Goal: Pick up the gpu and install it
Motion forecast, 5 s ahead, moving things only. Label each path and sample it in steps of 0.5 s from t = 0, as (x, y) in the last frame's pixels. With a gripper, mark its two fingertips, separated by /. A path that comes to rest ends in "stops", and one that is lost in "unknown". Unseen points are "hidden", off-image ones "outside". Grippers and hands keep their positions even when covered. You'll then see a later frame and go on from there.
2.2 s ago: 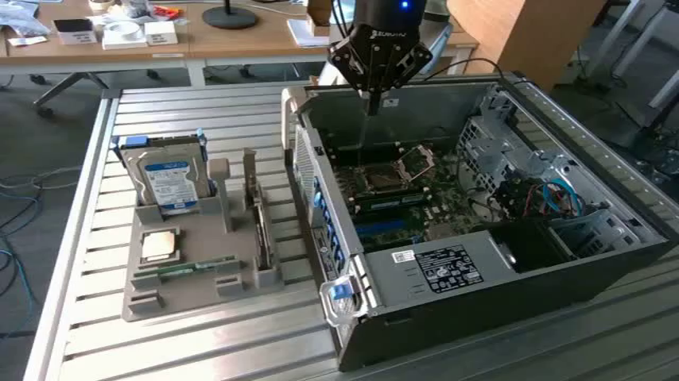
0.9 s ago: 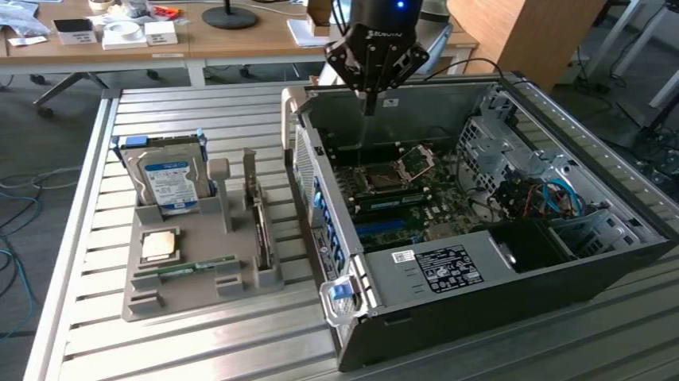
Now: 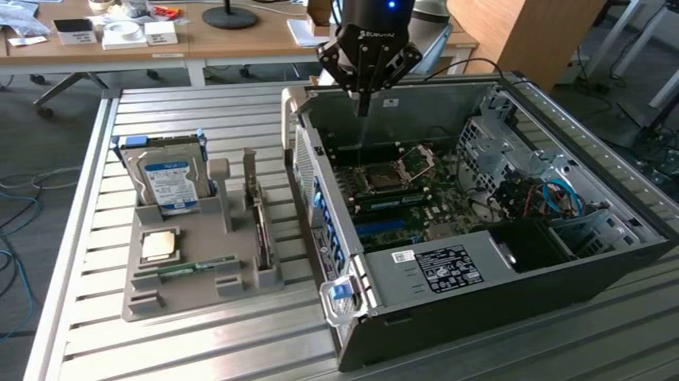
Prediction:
gripper: (360, 111)/(360, 111) (357, 111)/(357, 111) (354, 111)/(354, 111) (350, 112)/(349, 112) (346, 112)/(345, 112) (341, 113)/(341, 113) (337, 114)/(337, 114) (334, 114)/(334, 114) stops

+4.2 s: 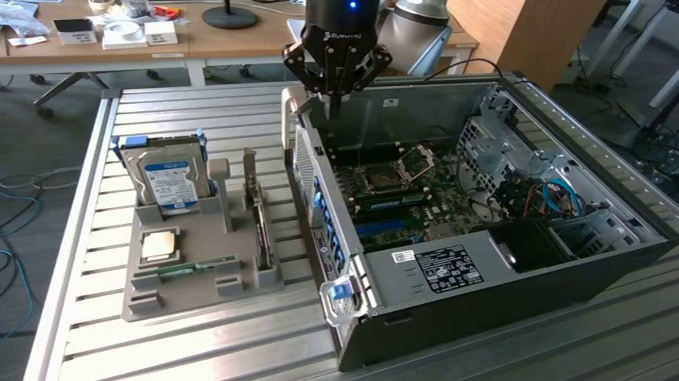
gripper: (332, 114)/(332, 114) (331, 114)/(330, 114) (329, 115)/(329, 115) (327, 115)/(327, 115) (326, 115)/(326, 115) (324, 115)/(323, 115) (321, 116)/(320, 116) (316, 116)/(316, 116) (313, 117)/(312, 117) (307, 117)/(307, 117) (301, 118)/(301, 118)

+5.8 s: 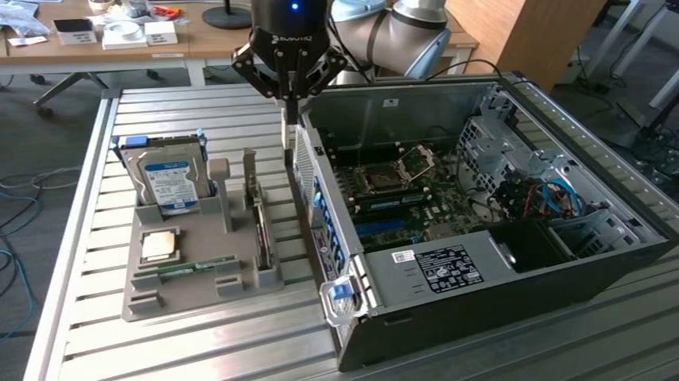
gripper: (291, 120)/(290, 120) (284, 121)/(284, 121) (278, 122)/(278, 122) (275, 122)/(274, 122) (274, 122)/(274, 122) (272, 123)/(272, 123) (270, 123)/(270, 123) stops

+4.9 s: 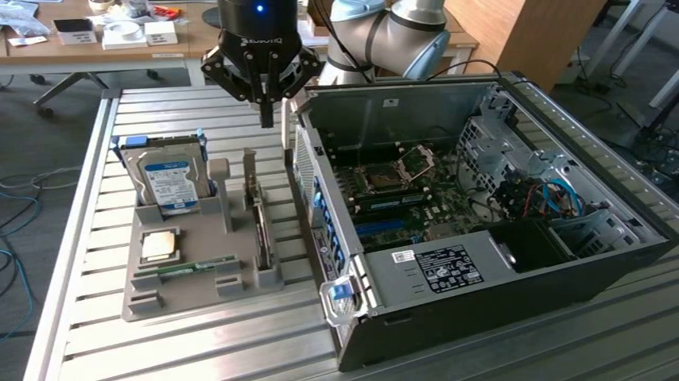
gripper: (267, 123)/(267, 124) (262, 125)/(262, 125) (257, 125)/(256, 125) (256, 126)/(255, 126) (252, 126)/(252, 126) (250, 127)/(249, 127) (250, 127)/(249, 127) (250, 129)/(250, 129) (251, 132)/(250, 132) (251, 136)/(251, 136) (251, 141)/(251, 141)

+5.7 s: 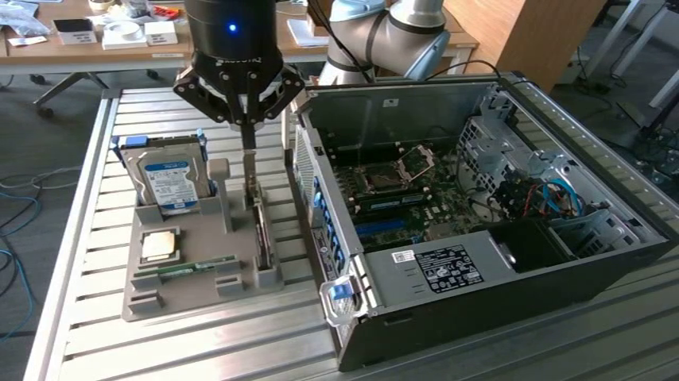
gripper: (250, 145)/(249, 145) (243, 147)/(243, 147) (241, 150)/(241, 150) (241, 152)/(241, 152) (242, 155)/(241, 155) (242, 155)/(241, 156) (242, 156)/(241, 156) (242, 156)/(241, 156) (242, 156)/(241, 156) (249, 155)/(234, 157) (253, 155)/(230, 157)

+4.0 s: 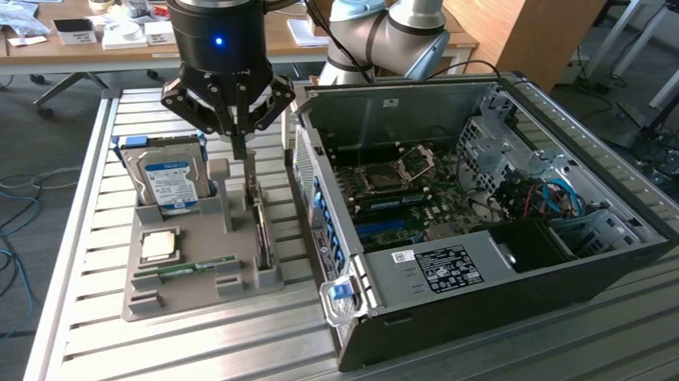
gripper: (242, 156)/(241, 156) (249, 155)/(234, 157) (253, 155)/(230, 157) (255, 154)/(228, 157) (256, 157)/(227, 160) (257, 163)/(228, 165) (257, 167)/(229, 170) stops

